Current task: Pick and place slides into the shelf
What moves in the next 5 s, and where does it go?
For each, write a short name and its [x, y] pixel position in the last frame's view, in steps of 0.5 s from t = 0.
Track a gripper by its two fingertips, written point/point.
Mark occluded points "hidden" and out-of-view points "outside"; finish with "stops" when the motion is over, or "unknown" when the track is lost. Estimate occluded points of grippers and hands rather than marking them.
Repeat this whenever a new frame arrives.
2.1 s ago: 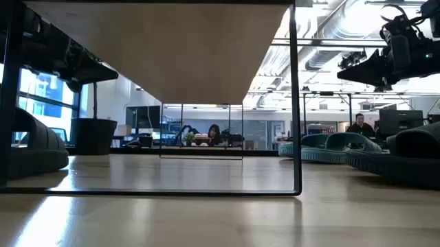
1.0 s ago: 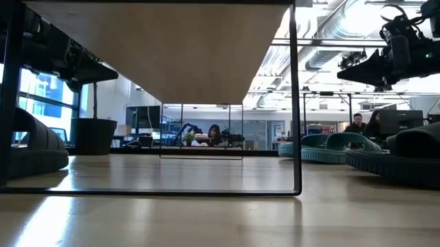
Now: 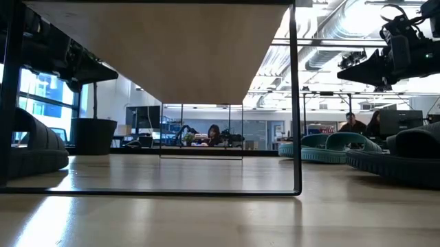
robot's left gripper: [117, 67]/[117, 67] [117, 67]/[117, 67] [117, 67]/[117, 67] [119, 55]/[119, 54] outside outside outside outside outside stops
robot's right gripper: [337, 76]/[337, 76] [337, 76]/[337, 76] [337, 76]/[337, 76] [337, 76]/[337, 76] [337, 69]/[337, 69] outside outside [348, 42]/[352, 42] [336, 88]/[339, 84] [350, 123]/[352, 116] [352, 134]/[355, 127]

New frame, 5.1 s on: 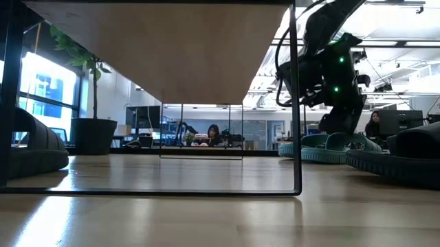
green slide sandal: [342, 150] [342, 150] [342, 150] [349, 103] [353, 69] hidden hidden hidden hidden [228, 49] [226, 65]
robot's right gripper: [351, 134]/[355, 128] [351, 139]/[355, 133] [350, 139]/[351, 138] [358, 121]/[358, 121] [326, 18]/[326, 18] outside outside [180, 40]/[180, 40] [173, 39]/[173, 39] [181, 47]/[181, 47] [191, 53]/[185, 49]

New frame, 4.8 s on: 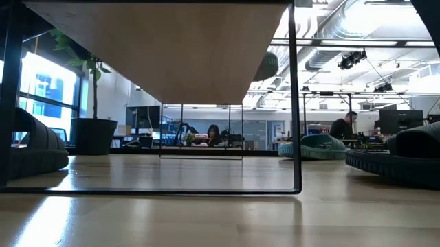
robot's right gripper: [188, 52]/[186, 51] [193, 56]/[184, 50] [206, 54]/[196, 49] [220, 30]/[213, 28] [262, 32]/[268, 31] [298, 76]/[305, 72] [301, 108]/[306, 102] [324, 127]/[329, 121] [319, 134]/[325, 128] [320, 136]/[326, 130] [337, 144]/[342, 137]

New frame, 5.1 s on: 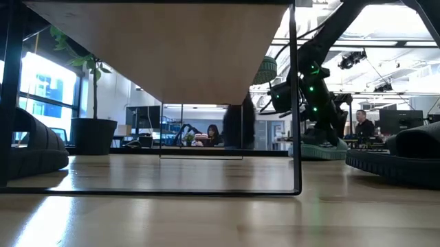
green slide sandal: [318, 148] [319, 146] hidden hidden hidden hidden hidden hidden [219, 19] [219, 22] [219, 29]
robot's right gripper: [336, 144]/[341, 137] [334, 144]/[338, 138] [335, 140]/[335, 139] [336, 85]/[336, 85] outside outside outside outside [162, 15]/[162, 15] [164, 25]/[164, 25] [172, 41]/[171, 39]

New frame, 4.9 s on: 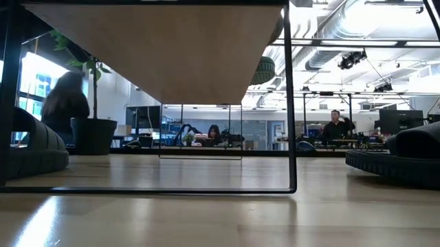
green slide sandal: [220, 27] [217, 40] stops
robot's left gripper: outside outside outside outside outside outside [118, 23]/[117, 22] [123, 63]/[123, 62] [133, 72]/[133, 72] [134, 67]/[134, 67] [130, 67]/[130, 67]
robot's right gripper: [170, 38]/[170, 37] [174, 43]/[171, 40] [179, 46]/[175, 42] [197, 35]/[191, 32] [225, 3]/[221, 5] [286, 20]/[286, 21] [297, 47]/[297, 47] [286, 69]/[286, 69] [281, 72]/[281, 72] [272, 79]/[272, 79] [270, 82]/[270, 82]

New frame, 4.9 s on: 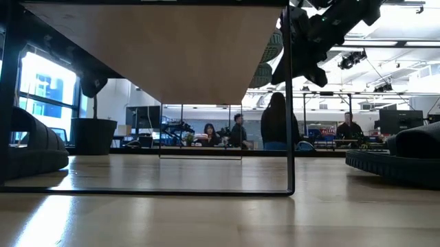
green slide sandal: [219, 43] [217, 43] [217, 43] [217, 43] [215, 43] [214, 43] [213, 43] [211, 45] stops
robot's left gripper: [131, 66]/[131, 66] [124, 74]/[124, 74] [123, 70]/[123, 70] [92, 67]/[92, 67] [77, 54]/[77, 54] [79, 60]/[79, 60] [91, 59]/[91, 59] [101, 48]/[101, 48] [102, 48]/[102, 48] [99, 48]/[99, 48] [92, 56]/[91, 50]
robot's right gripper: [270, 82]/[270, 82] [267, 80]/[267, 80] [265, 81]/[265, 81] [295, 47]/[295, 47] [290, 35]/[290, 35] [280, 39]/[280, 39] [277, 48]/[277, 48] [274, 55]/[274, 55] [271, 60]/[271, 60] [279, 60]/[279, 60] [299, 45]/[299, 45]

